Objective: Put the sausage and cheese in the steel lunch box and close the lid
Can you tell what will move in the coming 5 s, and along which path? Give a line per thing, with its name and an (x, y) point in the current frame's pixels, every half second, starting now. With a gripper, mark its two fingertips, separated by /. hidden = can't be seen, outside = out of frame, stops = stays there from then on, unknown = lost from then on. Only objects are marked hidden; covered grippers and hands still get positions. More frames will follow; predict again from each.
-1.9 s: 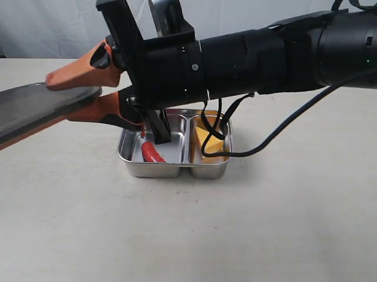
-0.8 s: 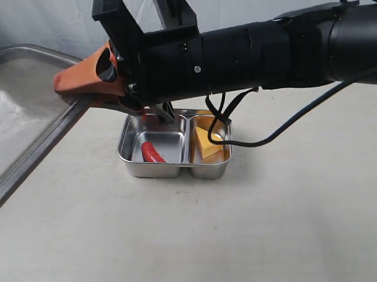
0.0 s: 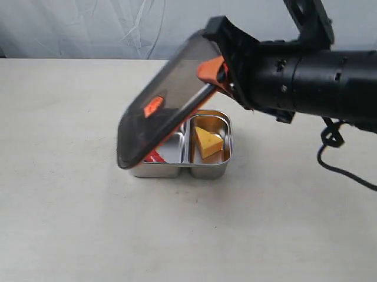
dark transparent lid with orange valve: (167, 101) (176, 78) (177, 61) (156, 73) (176, 80) (190, 75) (192, 81) (192, 89) (180, 110) (175, 122) (176, 125)
robot's right gripper: (202, 73)/(208, 80) (231, 35)/(239, 40) (212, 29)/(220, 35) (192, 41)/(199, 47) (223, 63)/(231, 68) (225, 53)/(233, 58) (234, 65)/(236, 72) (231, 89)/(232, 96) (209, 114)/(212, 120) (209, 120)/(212, 126) (214, 130)/(217, 136)

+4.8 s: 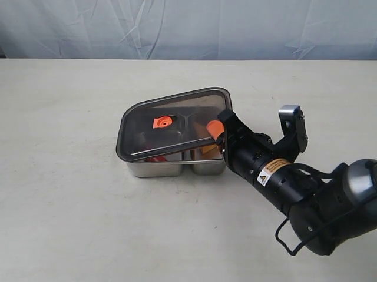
dark transparent lid with orange valve: (176, 125) (176, 127) (177, 129) (181, 132) (187, 135) (188, 135) stops
steel lunch box: (176, 142) (176, 142) (176, 142) (181, 144) (186, 146) stops
red sausage: (154, 154) (154, 154) (154, 154) (157, 156) (162, 157) stops
yellow cheese wedge: (207, 139) (207, 139) (207, 139) (211, 141) (217, 144) stops
robot's left gripper: outside outside outside outside outside outside outside outside outside outside outside/(7, 183)
robot's right gripper: (212, 128)/(216, 133) (217, 138)/(221, 144) (211, 137)/(226, 152) (215, 140)/(233, 155) (217, 144)/(237, 158) (218, 145)/(238, 159) (223, 150)/(245, 163) (228, 165)/(252, 178) (240, 197)/(240, 197) (243, 150)/(243, 150) (255, 135)/(255, 135)

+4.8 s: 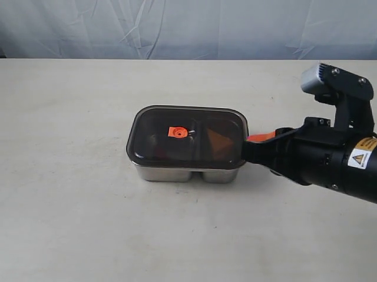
robot's left gripper: outside (98, 119)/(126, 136) (142, 135)/(165, 150) (147, 161)/(170, 171) (153, 162)/(175, 173) (150, 114)/(172, 132) (50, 83)/(77, 130) outside outside outside outside
robot's right gripper: (250, 144)/(251, 144) (235, 145)/(235, 145) (232, 148)/(232, 148) (231, 156)/(231, 156) (229, 147)/(229, 147) (229, 98)/(229, 98) (273, 117)/(273, 117) (296, 153)/(296, 153) (294, 205)/(294, 205) stops

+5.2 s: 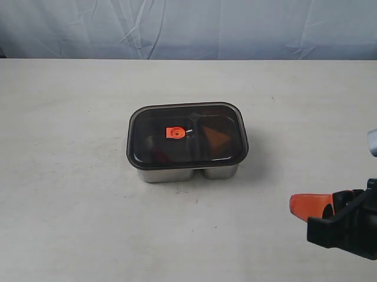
robot's left gripper: outside outside outside/(5, 186) outside/(2, 183) outside/(2, 183) outside/(1, 183) outside/(1, 183) outside outside outside outside
robot's right gripper: (293, 206)/(293, 206) (293, 206)/(293, 206) (293, 206)/(293, 206) (293, 169)/(293, 169) (312, 150)/(312, 150) outside outside (247, 92)/(247, 92) (227, 96)/(227, 96) (226, 104)/(226, 104) (272, 29)/(272, 29)

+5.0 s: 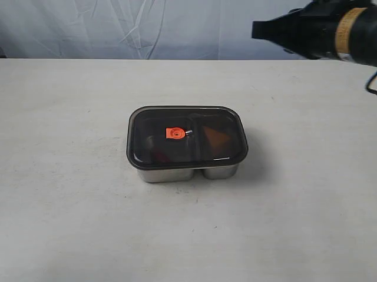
robot's right gripper: (272, 29)/(272, 29) outside outside outside outside outside stops

